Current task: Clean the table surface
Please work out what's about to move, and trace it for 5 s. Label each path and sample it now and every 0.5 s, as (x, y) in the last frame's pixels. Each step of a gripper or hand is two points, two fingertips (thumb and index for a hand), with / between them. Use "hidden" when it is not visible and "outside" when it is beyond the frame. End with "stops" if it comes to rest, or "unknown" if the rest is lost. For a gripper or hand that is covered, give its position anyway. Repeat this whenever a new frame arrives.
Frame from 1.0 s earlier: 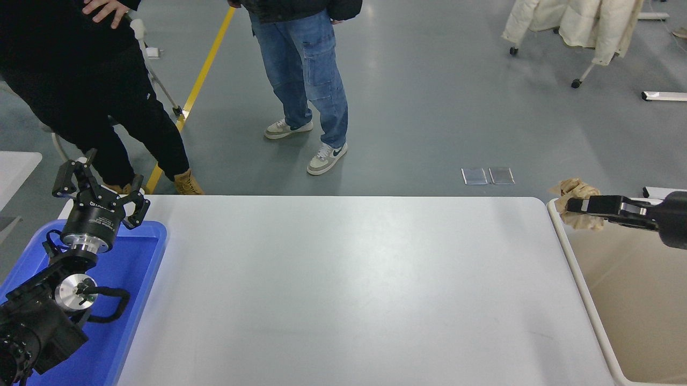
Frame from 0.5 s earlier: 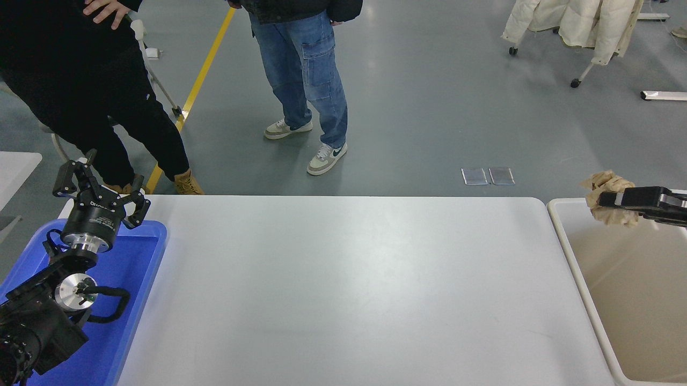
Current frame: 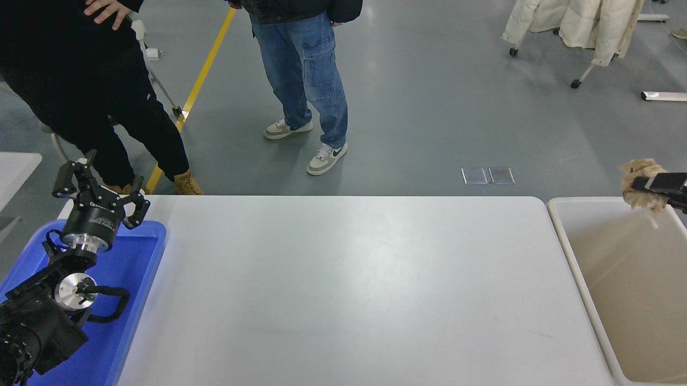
crumpled brown paper: (644, 184) (657, 217) (668, 262) (658, 296) (654, 303) hidden hidden hidden hidden hidden hidden
human hand on the right: (87, 2)/(85, 13) (86, 2)/(84, 13) (85, 2)/(83, 13) (85, 3)/(83, 14) (87, 2)/(85, 13) (86, 2)/(84, 13) (85, 2)/(83, 13) (84, 2)/(82, 14) (90, 1)/(87, 11) (104, 0)/(101, 11) (130, 7)/(134, 22)
robot's right gripper: (639, 186)/(639, 186) (654, 214)/(654, 214) (669, 261)/(669, 261) (654, 296)/(654, 296) (649, 287)/(654, 312) (642, 271)/(644, 312) (654, 250)/(653, 291) (683, 198)/(667, 240) (627, 147)/(593, 184) (562, 135)/(521, 163) (536, 149)/(498, 175)

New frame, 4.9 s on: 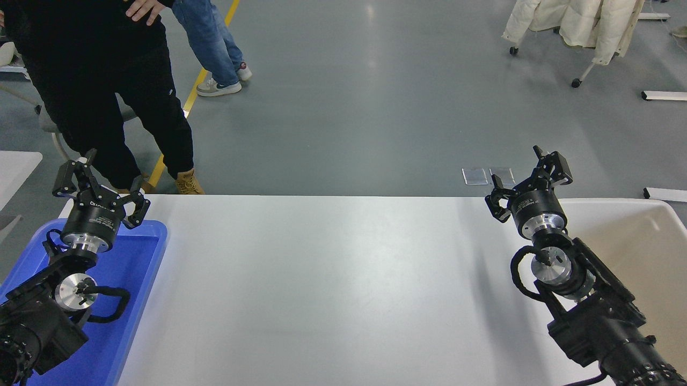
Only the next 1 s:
human hand on the right: (129, 1)/(126, 14) (137, 33)/(166, 52) (149, 35)/(163, 47)
robot's right gripper: (539, 145)/(499, 171) (520, 156)/(490, 185) (515, 160)/(491, 190)

